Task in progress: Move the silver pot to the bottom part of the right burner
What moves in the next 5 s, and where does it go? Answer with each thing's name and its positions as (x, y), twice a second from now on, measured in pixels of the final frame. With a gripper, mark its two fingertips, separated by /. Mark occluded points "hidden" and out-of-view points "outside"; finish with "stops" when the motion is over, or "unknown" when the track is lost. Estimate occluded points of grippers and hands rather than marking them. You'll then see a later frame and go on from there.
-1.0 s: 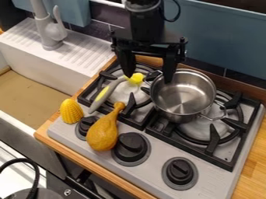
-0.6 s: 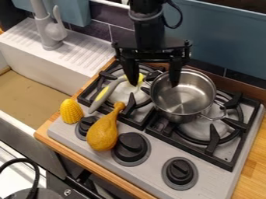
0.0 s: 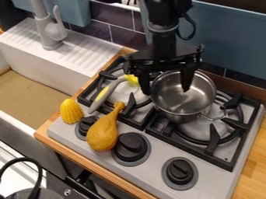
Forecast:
silver pot: (184, 96) (184, 96) (184, 96) (190, 101) (187, 111) (180, 123) (178, 129) (180, 130) (180, 130) (179, 130) (177, 127)
black robot gripper: (147, 95)/(185, 91) (146, 102)/(183, 101) (144, 111)/(178, 109) (152, 113)/(168, 112) (149, 115)/(159, 116) (144, 119)/(151, 120) (141, 122)/(148, 123) (143, 123)/(150, 125) (142, 124)/(149, 126) (139, 125)/(149, 129) (128, 131)/(155, 140)

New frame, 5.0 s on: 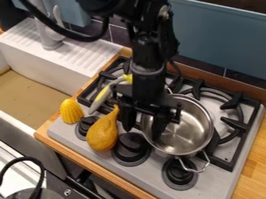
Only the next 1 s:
black robot gripper: (128, 131)/(155, 140) (130, 112)/(169, 119) (143, 92)/(182, 96)

